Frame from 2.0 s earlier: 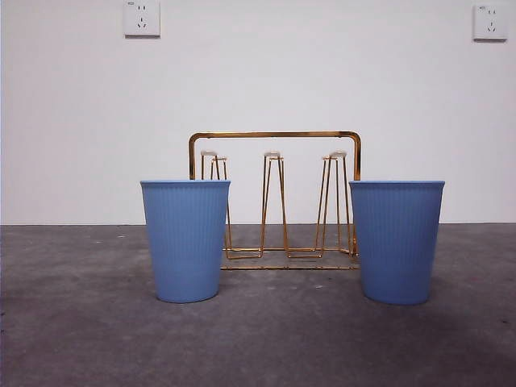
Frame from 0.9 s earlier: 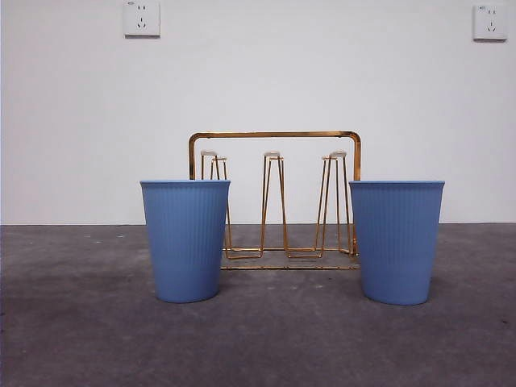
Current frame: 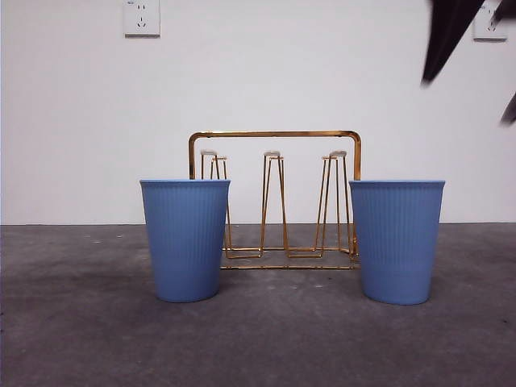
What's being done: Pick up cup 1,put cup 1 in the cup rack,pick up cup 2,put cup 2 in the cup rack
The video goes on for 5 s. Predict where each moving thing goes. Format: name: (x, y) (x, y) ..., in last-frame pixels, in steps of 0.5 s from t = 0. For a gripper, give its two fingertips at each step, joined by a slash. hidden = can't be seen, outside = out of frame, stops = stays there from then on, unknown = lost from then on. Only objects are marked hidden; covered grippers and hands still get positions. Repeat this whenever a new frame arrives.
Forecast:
blue ribbed cup: (396, 239) (396, 239) (394, 234) (369, 65) hidden hidden hidden hidden hidden hidden hidden
right gripper: (424, 84)/(503, 123) (392, 197)/(454, 214) (421, 207)/(437, 212) (414, 47)/(419, 50) outside outside outside outside outside outside outside

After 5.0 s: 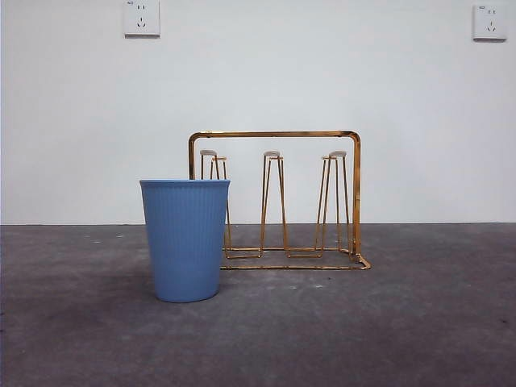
blue ribbed cup: hidden hidden hidden hidden (321, 5) (335, 20) (344, 74) (333, 102) (335, 130) (336, 156) (337, 174)
left gripper: outside outside outside outside outside (326, 31)/(380, 6) (328, 78)/(380, 62) (318, 104)/(367, 94) (319, 128)/(368, 122) (322, 152)/(369, 148) (322, 169)/(370, 169)

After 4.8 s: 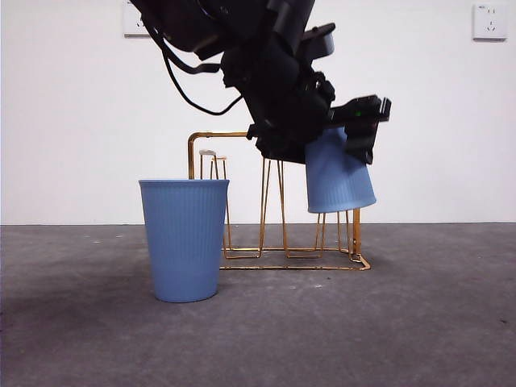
blue ribbed cup: (338, 171) (334, 180) (330, 188) (331, 190) (340, 193) (345, 195) stops
left gripper: (323, 166)/(371, 164) (321, 174)/(368, 176) (318, 181)/(365, 185) (317, 184)/(365, 189) (316, 188)/(373, 190) (314, 188)/(379, 187) (309, 168)/(376, 159) (290, 118)/(358, 97) (267, 67)/(333, 36) outside outside
right gripper: outside outside outside outside outside outside outside outside outside (229, 92)/(273, 121) (206, 154)/(254, 181)

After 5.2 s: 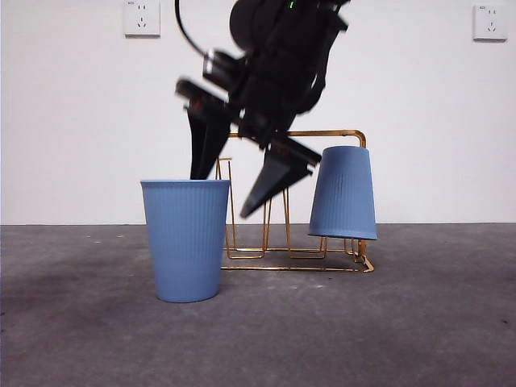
blue ribbed cup: (185, 238) (178, 211) hidden hidden hidden hidden hidden hidden hidden hidden (182, 34)
right gripper: (193, 192)/(243, 217) (212, 200)/(221, 205) outside outside outside outside outside outside outside outside outside

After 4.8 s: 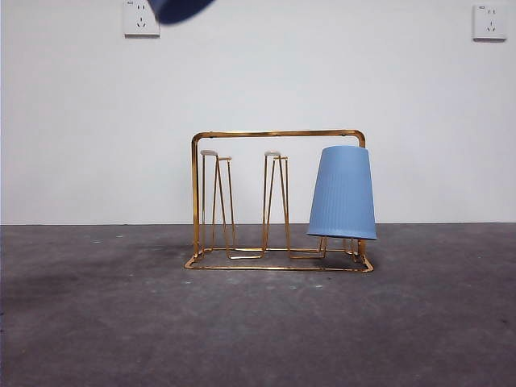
blue ribbed cup: (177, 5) (187, 71) (198, 118) (205, 165) (208, 189) (208, 196) stops
left gripper: outside (176, 90)/(225, 79) (185, 122)/(233, 114) (192, 166)/(239, 164) (194, 187)/(242, 190) (195, 193)/(242, 199) (190, 204)/(245, 210) (175, 185)/(234, 187) (144, 135)/(204, 124) (107, 85)/(170, 55) outside

